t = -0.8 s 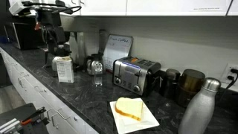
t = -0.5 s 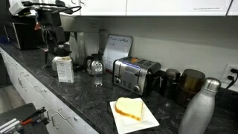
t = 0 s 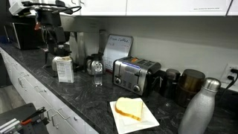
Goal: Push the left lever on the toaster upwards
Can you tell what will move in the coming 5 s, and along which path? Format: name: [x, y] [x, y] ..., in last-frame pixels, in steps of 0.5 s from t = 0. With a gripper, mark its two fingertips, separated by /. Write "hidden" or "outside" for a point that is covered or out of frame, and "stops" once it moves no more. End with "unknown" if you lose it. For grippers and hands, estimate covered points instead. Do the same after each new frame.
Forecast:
gripper: [63, 54]/[54, 53] [68, 60]/[60, 56] [85, 68]/[80, 64] [94, 72]/[93, 70] [93, 71]/[93, 71] [97, 72]/[97, 72] [110, 68]/[110, 68] [114, 74]/[114, 74] [113, 79]/[113, 79] [116, 80]/[116, 80] [119, 81]/[119, 81]

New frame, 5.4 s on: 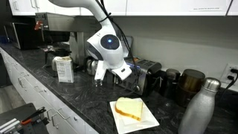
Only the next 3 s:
slice of bread: [135, 65] [136, 65] [136, 61] [135, 59] stops
gripper: [120, 81]/[120, 81] [121, 79]/[121, 79] [124, 68]/[124, 68] [121, 62]/[121, 62] [113, 66]/[112, 63] [110, 71]/[104, 65] [103, 64]/[95, 58]

